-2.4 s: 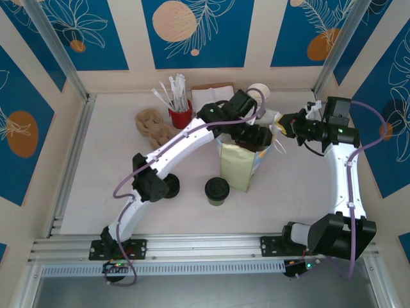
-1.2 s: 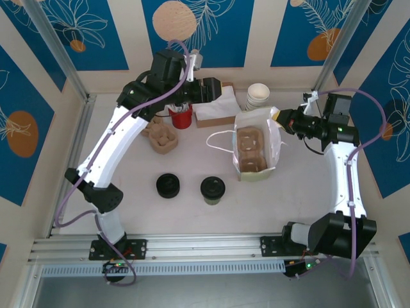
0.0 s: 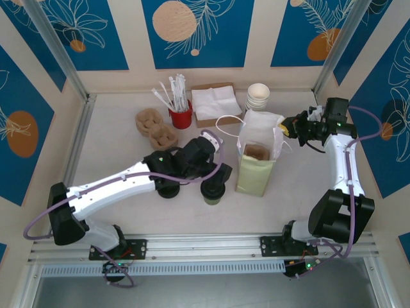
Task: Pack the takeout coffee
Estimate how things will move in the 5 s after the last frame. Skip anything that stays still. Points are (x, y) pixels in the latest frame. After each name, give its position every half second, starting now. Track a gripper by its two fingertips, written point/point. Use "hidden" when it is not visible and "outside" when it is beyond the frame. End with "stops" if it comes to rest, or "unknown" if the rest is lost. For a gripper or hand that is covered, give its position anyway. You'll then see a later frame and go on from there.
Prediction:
paper bag with handles: (259, 151) (259, 151) (259, 151) (259, 151) (259, 152) (259, 152) (259, 152) (259, 153) (254, 155) (242, 157) (228, 156)
brown pulp cup carrier: (255, 160) (255, 160) (255, 160) (255, 160) (255, 161) (255, 161) (256, 161) (255, 162) (252, 164) (242, 165) (228, 164)
green coffee cup with black lid: (213, 191) (213, 191) (213, 191) (213, 191) (213, 191) (214, 192) (215, 192) (214, 191) (212, 175) (211, 149) (216, 132)
robot's left gripper: (206, 158)/(227, 169) (205, 173)/(227, 184) (202, 180)/(224, 190) (203, 184)/(223, 193) (204, 184)/(223, 193) (206, 185)/(223, 193) (207, 187)/(223, 193) (208, 186)/(223, 192) (201, 167)/(218, 173) (195, 144)/(213, 151) (198, 126)/(218, 134)
robot's right gripper: (280, 125)/(280, 125) (280, 126)/(280, 126) (280, 126)/(280, 126) (280, 126)/(280, 126) (280, 126)/(280, 126) (280, 127)/(280, 127) (281, 126)/(281, 127) (280, 127)/(280, 127) (277, 130)/(277, 130) (266, 128)/(266, 128) (249, 128)/(249, 128)

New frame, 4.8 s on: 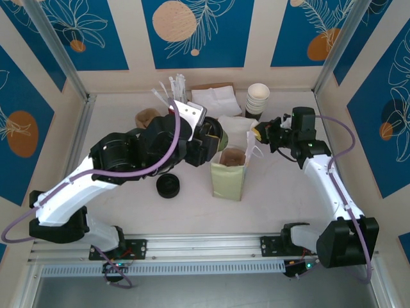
paper bag with handles: (231, 157) (224, 156) (225, 155) (227, 156) (230, 157) (229, 157) (225, 159) (222, 160) (220, 161) stops
brown pulp cup carrier: (231, 165) (224, 163) (225, 161) (226, 164) (228, 166) (228, 166) (225, 167) (223, 169) stops
green coffee cup with black lid: (212, 134) (222, 130) (227, 133) (230, 142) (232, 148) (229, 154) (227, 153) (226, 151) (224, 151) stops
robot's left gripper: (194, 131)/(214, 139) (206, 124)/(225, 131) (214, 125)/(232, 130) (220, 133)/(236, 138) (222, 139)/(238, 144) (221, 144)/(236, 150) (214, 144)/(229, 149) (216, 143)/(231, 148) (213, 140)/(228, 145) (212, 142)/(227, 147) (210, 142)/(225, 147)
robot's right gripper: (254, 129)/(254, 129) (247, 127)/(247, 127) (249, 126)/(249, 126) (247, 128)/(247, 129) (248, 129)/(248, 129) (243, 127)/(243, 128) (242, 133)/(242, 133) (254, 113)/(261, 118) (237, 113)/(244, 110) (229, 118)/(236, 112) (224, 122)/(230, 115)

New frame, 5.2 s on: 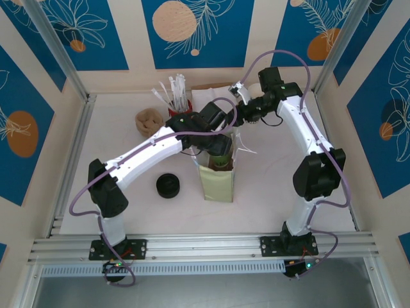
paper bag with handles: (217, 160) (216, 163) (216, 173) (216, 179) (216, 179) (216, 178) (220, 171) (221, 164) stops
brown pulp cup carrier: (220, 169) (217, 171) (214, 180) (213, 186) (213, 186) (214, 184) (217, 180) (218, 175) stops
green coffee cup with black lid: (220, 153) (220, 153) (220, 158) (223, 166) (224, 169) (224, 170) (224, 168) (225, 166) (224, 162) stops
robot's left gripper: (209, 142)/(224, 147) (209, 141)/(224, 146) (210, 147)/(224, 153) (216, 155)/(230, 162) (220, 160)/(233, 168) (218, 161)/(232, 170) (218, 156)/(231, 166) (218, 153)/(231, 162) (218, 148)/(231, 157) stops
robot's right gripper: (223, 121)/(228, 116) (223, 120)/(224, 120) (230, 135)/(230, 135) (234, 141)/(234, 141) (239, 146)/(239, 146) (240, 142)/(240, 142) (241, 134)/(241, 134) (242, 129)/(242, 129) stops

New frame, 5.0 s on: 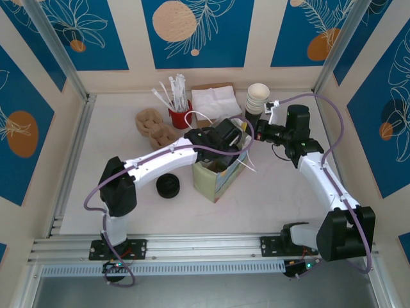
robot's right gripper: (242, 125)/(242, 125) (243, 124)/(243, 124) (253, 109)/(258, 111) (256, 127)/(262, 132) (244, 137)/(249, 142) (245, 150)/(245, 150) (246, 154)/(246, 154) (244, 148)/(244, 148) (246, 141)/(246, 141) stops

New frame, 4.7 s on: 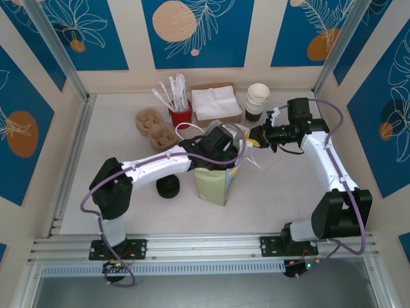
robot's right gripper: (245, 139)/(245, 139) (247, 139)/(247, 139) (247, 139)/(247, 139) (247, 139)/(247, 139) (247, 140)/(247, 140) (246, 140)/(246, 141) (249, 142)/(249, 142) (253, 141)/(253, 141) (251, 141)/(251, 142) (253, 143)/(253, 143) (255, 145)/(255, 145)

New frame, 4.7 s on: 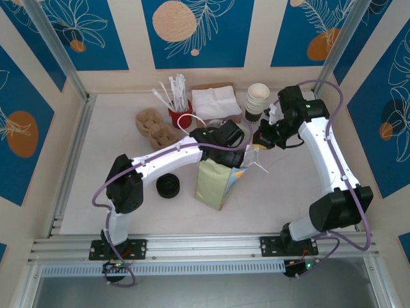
paper bag with handles: (222, 164) (223, 164) (224, 163) (226, 163) (227, 163) (225, 163) (223, 163) (220, 162) (215, 158) (208, 156) (208, 156)
brown pulp cup carrier: hidden hidden hidden hidden (226, 174) (225, 173) (223, 172) (221, 170) (216, 169) (210, 167) (209, 167)
green coffee cup with black lid: hidden hidden hidden hidden (232, 161) (229, 159) (225, 157) (223, 156) (220, 157) (212, 155) (212, 156)
robot's left gripper: (214, 150)/(235, 158) (216, 149)/(238, 156) (221, 146)/(244, 152) (224, 138)/(247, 143) (216, 110)/(241, 114) (182, 105)/(208, 104) (158, 108)/(184, 105) (155, 108)/(180, 105) (152, 111)/(177, 106) (137, 105)/(160, 97) (142, 94)/(160, 87)
robot's right gripper: (254, 144)/(254, 144) (257, 146)/(257, 146) (259, 146)/(259, 146) (258, 144)/(258, 144) (256, 143)/(256, 143) (251, 145)/(251, 145) (245, 143)/(245, 143) (243, 141)/(243, 141) (238, 133)/(238, 133) (228, 132)/(229, 133) (228, 125)/(232, 127)

